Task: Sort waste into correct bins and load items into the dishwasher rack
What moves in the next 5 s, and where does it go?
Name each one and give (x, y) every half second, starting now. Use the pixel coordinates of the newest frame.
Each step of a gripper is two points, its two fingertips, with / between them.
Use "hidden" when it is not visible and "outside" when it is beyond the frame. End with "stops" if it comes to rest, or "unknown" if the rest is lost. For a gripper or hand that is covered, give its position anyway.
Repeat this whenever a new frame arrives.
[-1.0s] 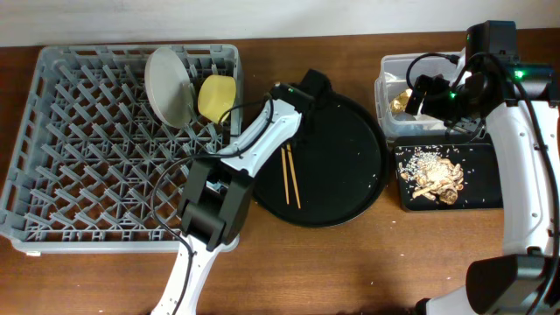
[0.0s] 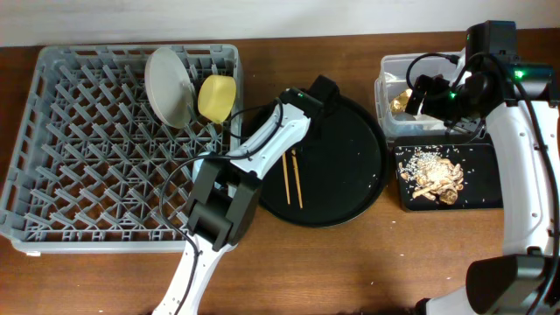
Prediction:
wooden chopstick: (295, 163) (274, 137) (202, 148) (176, 164) hidden (185, 166) stops
wooden chopstick: (283, 159) (283, 159) (283, 159) (283, 159) (283, 159) (283, 159) (260, 153) (222, 143) (183, 133) (176, 150) (183, 157)
robot's left gripper: (292, 143)/(302, 142) (286, 92)/(286, 92) (178, 111)/(178, 111) (167, 133)/(167, 133) (171, 122)/(189, 124) (266, 146)/(293, 149) (280, 152)/(294, 155) (286, 152)/(286, 152) (183, 106)/(183, 106) (157, 120)/(185, 119) (107, 89)/(167, 85)

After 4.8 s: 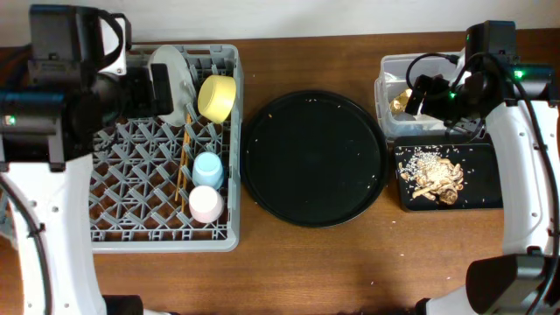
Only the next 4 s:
robot's left gripper: (107, 89)/(167, 85) (107, 90)/(167, 85) (108, 90)/(167, 86) (108, 90)/(167, 85) (104, 70)/(164, 66) (120, 191)/(171, 185) (119, 204)/(168, 195) stops
robot's right gripper: (409, 105)/(452, 122) (453, 92)/(509, 107) (402, 179)/(447, 180) (395, 190)/(437, 191) stops

